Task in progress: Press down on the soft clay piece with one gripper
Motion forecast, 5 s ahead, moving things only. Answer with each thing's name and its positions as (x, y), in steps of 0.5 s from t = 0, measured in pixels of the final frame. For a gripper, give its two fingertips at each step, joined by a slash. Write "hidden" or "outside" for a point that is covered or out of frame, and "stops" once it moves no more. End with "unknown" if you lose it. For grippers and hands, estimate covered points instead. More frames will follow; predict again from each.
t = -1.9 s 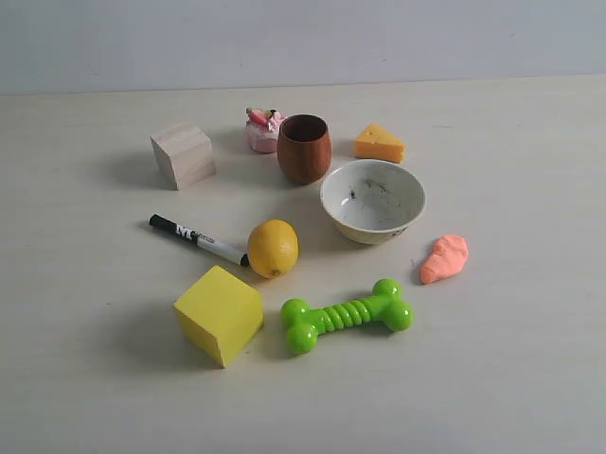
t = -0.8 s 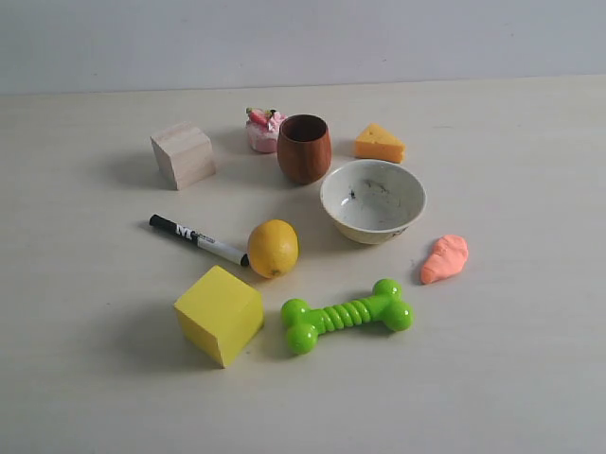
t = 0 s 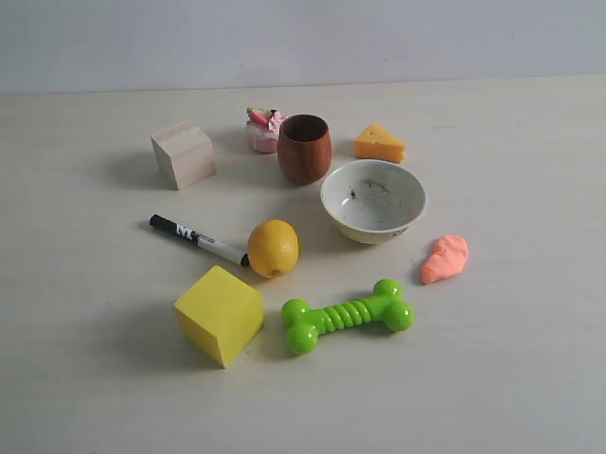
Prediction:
robot's right gripper: outside (475, 161)/(475, 160) (459, 203)/(460, 203) (455, 238)/(455, 237) (447, 235)/(448, 235) (451, 246)/(452, 245) (447, 252)/(447, 252) (444, 259)/(444, 258) (443, 268)/(444, 267) (448, 272)/(448, 272) (445, 274)/(450, 271)

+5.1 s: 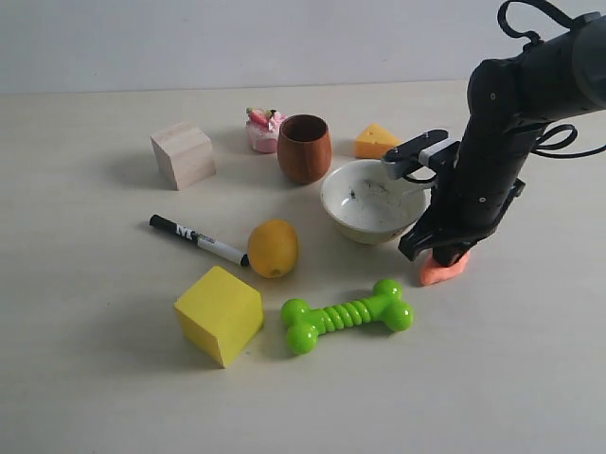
robot's right gripper: (444, 275)/(452, 270) (437, 272)/(455, 262) (434, 267)/(454, 257) (445, 262)/(445, 262) (446, 223)/(446, 223) outside outside outside outside outside outside

